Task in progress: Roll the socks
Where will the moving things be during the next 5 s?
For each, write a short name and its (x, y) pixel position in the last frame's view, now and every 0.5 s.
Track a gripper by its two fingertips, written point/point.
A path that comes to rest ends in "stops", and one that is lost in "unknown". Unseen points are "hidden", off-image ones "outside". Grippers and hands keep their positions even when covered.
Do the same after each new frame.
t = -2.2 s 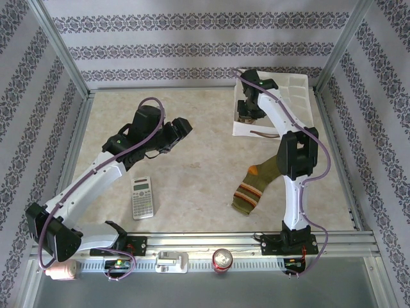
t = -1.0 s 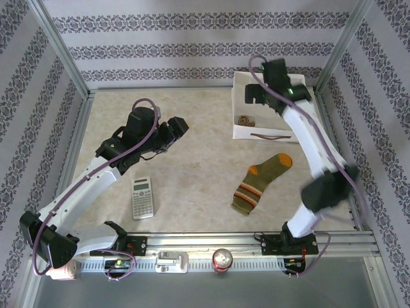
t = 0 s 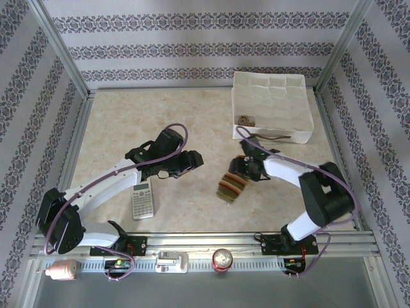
olive green striped sock: (243, 170) (228, 164) (213, 158) (199, 153) (199, 153) (195, 160) (195, 162) (196, 161) (197, 160) (195, 163) (194, 163)
robot's left gripper: (190, 170)/(201, 164) (176, 174)/(187, 167) (172, 185)/(181, 177) (166, 189)/(171, 182) (166, 185)/(170, 178) (165, 189)/(169, 182) (168, 193)/(172, 185) (175, 190)/(179, 180) (180, 183)/(180, 183) (175, 190)/(175, 190) (175, 190)/(175, 190)
robot's right gripper: (233, 171)/(247, 175) (187, 167)/(197, 167) (196, 163)/(210, 156) (200, 194)/(202, 175) (190, 182)/(190, 177) (188, 189)/(188, 188) (189, 184)/(189, 184) (189, 185)/(189, 185) (189, 185)/(189, 185) (194, 200)/(196, 184) (190, 200)/(186, 191)

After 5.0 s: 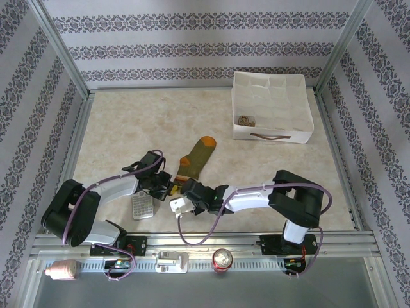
robot's left gripper: (175, 190)/(175, 190) (173, 187)/(174, 187) (168, 186)/(173, 174) (172, 189)/(177, 176) (177, 194)/(182, 182) (181, 191)/(181, 191) (180, 194)/(180, 194) (180, 194)/(180, 194) (173, 197)/(178, 184) stops
robot's right gripper: (190, 201)/(187, 191) (186, 189)/(186, 189) (188, 189)/(188, 189) (189, 192)/(189, 192) (189, 188)/(189, 188) (189, 190)/(190, 188) (190, 203)/(192, 188) (189, 194)/(189, 192) (188, 193)/(188, 193) (189, 190)/(189, 190) (190, 188)/(190, 188)

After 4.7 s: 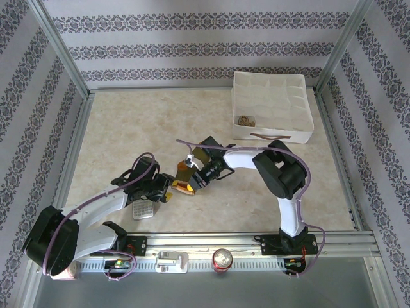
olive green striped sock: (194, 167) (194, 166) (195, 166) (196, 166) (196, 166) (196, 166) (197, 166) (199, 166) (202, 168) (200, 177) (199, 176)
robot's left gripper: (172, 193)/(176, 184) (174, 191)/(178, 181) (179, 185)/(179, 185) (180, 186)/(180, 186) (180, 187)/(180, 187) (166, 190)/(174, 176) (169, 188)/(175, 177) (179, 188)/(184, 179) (186, 184)/(186, 184) (181, 196)/(181, 196) (180, 196)/(181, 196)
robot's right gripper: (190, 189)/(190, 189) (190, 187)/(190, 187) (189, 187)/(191, 187) (196, 203)/(197, 188) (190, 189)/(189, 187) (189, 188)/(189, 188) (189, 187)/(189, 187) (193, 187)/(193, 187) (194, 190)/(195, 187) (194, 206)/(194, 190) (187, 198)/(187, 195)

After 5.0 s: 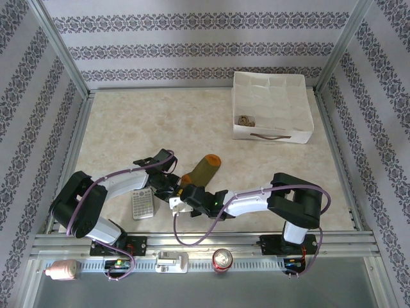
olive green striped sock: (199, 176) (200, 174) (201, 174) (204, 175) (202, 180) (202, 180) (201, 180) (202, 180) (205, 181) (207, 181) (203, 184)
robot's left gripper: (180, 196)/(181, 196) (169, 199)/(176, 182) (178, 189)/(183, 175) (187, 192)/(189, 187) (184, 197)/(185, 196) (184, 197)/(184, 197) (177, 198)/(183, 182) (173, 192)/(179, 178) (184, 195)/(189, 186) (189, 195)/(194, 186) (188, 191)/(188, 191)
robot's right gripper: (188, 198)/(187, 195) (191, 193)/(191, 193) (193, 190)/(193, 190) (194, 192)/(194, 192) (194, 205)/(195, 191) (190, 203)/(189, 195) (190, 198)/(190, 198) (195, 196)/(195, 196) (199, 193)/(199, 193) (198, 192)/(198, 192) (195, 192)/(195, 192)

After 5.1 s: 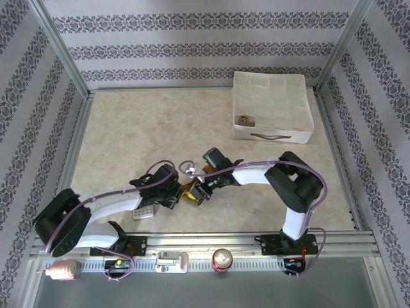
olive green striped sock: (202, 184) (202, 186) (201, 188) (204, 186) (207, 186) (208, 186) (209, 187) (211, 186) (209, 186) (204, 186) (201, 192)
robot's left gripper: (183, 195)/(183, 194) (181, 199)/(181, 199) (181, 200)/(182, 199) (173, 198)/(181, 182) (178, 197)/(186, 185) (183, 193)/(190, 185) (191, 190)/(199, 183) (190, 189)/(201, 181) (197, 191)/(205, 185) (184, 191)/(185, 190) (187, 199)/(188, 197)
robot's right gripper: (190, 195)/(190, 195) (189, 203)/(191, 191) (188, 206)/(190, 199) (194, 201)/(194, 201) (199, 201)/(199, 201) (202, 198)/(202, 198) (204, 196)/(204, 196) (208, 193)/(208, 193) (208, 192)/(208, 192) (191, 190)/(191, 190) (195, 201)/(199, 189)

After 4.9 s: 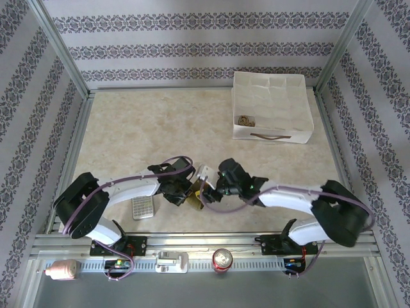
olive green striped sock: (201, 192) (202, 192) (201, 191) (201, 191) (205, 193) (208, 193) (210, 194) (211, 194) (206, 194) stops
robot's left gripper: (186, 198)/(188, 196) (187, 200)/(189, 198) (177, 205)/(188, 191) (173, 198)/(185, 183) (185, 196)/(195, 186) (187, 194)/(201, 183) (194, 197)/(206, 188) (203, 196)/(203, 196) (189, 196)/(191, 195) (193, 196)/(195, 195) (193, 196)/(195, 195)
robot's right gripper: (197, 193)/(201, 183) (193, 210)/(196, 198) (196, 202)/(196, 201) (200, 203)/(200, 203) (204, 202)/(204, 202) (205, 201)/(205, 201) (207, 200)/(207, 200) (208, 198)/(208, 198) (194, 199)/(198, 193) (201, 214)/(206, 203) (198, 204)/(204, 193)

